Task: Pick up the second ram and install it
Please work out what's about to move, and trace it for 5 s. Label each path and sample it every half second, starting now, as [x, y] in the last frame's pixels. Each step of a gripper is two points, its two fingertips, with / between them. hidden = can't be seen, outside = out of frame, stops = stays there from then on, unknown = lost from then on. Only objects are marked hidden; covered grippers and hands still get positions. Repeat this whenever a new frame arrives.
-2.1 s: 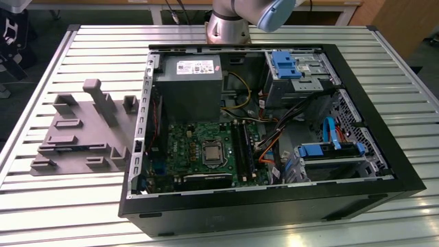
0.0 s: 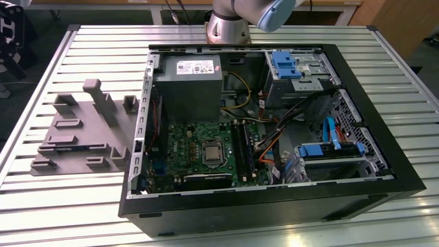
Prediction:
gripper: [22, 82]/[22, 82] [22, 82]/[22, 82] [22, 82]/[22, 82] [22, 83]/[22, 83] [23, 84]/[22, 84] [22, 85]/[22, 85] [22, 85]/[22, 85] [22, 85]/[22, 85] [23, 87]/[23, 87] [27, 89]/[25, 93] [32, 90]/[27, 100]

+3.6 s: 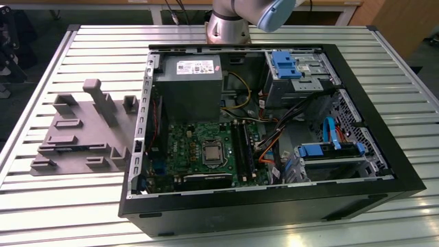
gripper: [22, 85]/[22, 85] [24, 87]/[24, 88] [28, 90]/[26, 94] [33, 89]/[27, 101] [35, 91]/[29, 103] [35, 92]/[29, 104] [35, 92]/[30, 104] [36, 93]/[30, 105] [38, 94]/[32, 106] [39, 96]/[34, 108] [41, 98]/[35, 110]

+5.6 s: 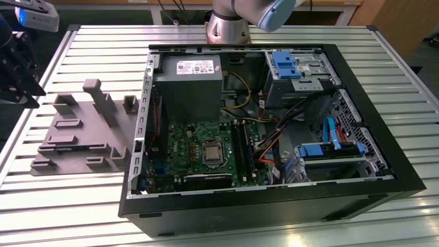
gripper: [42, 99]/[36, 111] [42, 99]/[37, 111] [43, 97]/[36, 112] [43, 98]/[36, 112] [43, 98]/[37, 113] [44, 98]/[38, 113] [45, 98]/[38, 113] [45, 98]/[38, 113] [45, 98]/[39, 113] [47, 101]/[41, 115] [49, 102]/[43, 117]

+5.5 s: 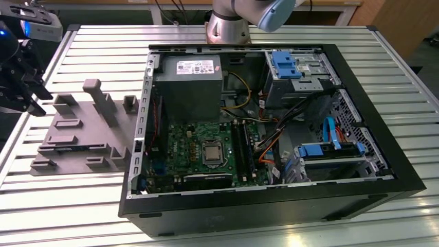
gripper: [49, 103]/[43, 117] [49, 103]/[43, 117] [51, 104]/[44, 119] [53, 109]/[46, 124] [54, 114]/[48, 128] [55, 115]/[49, 129] [55, 115]/[50, 130] [56, 115]/[50, 130] [57, 117]/[52, 132] [60, 120]/[54, 134] [63, 124]/[58, 139]

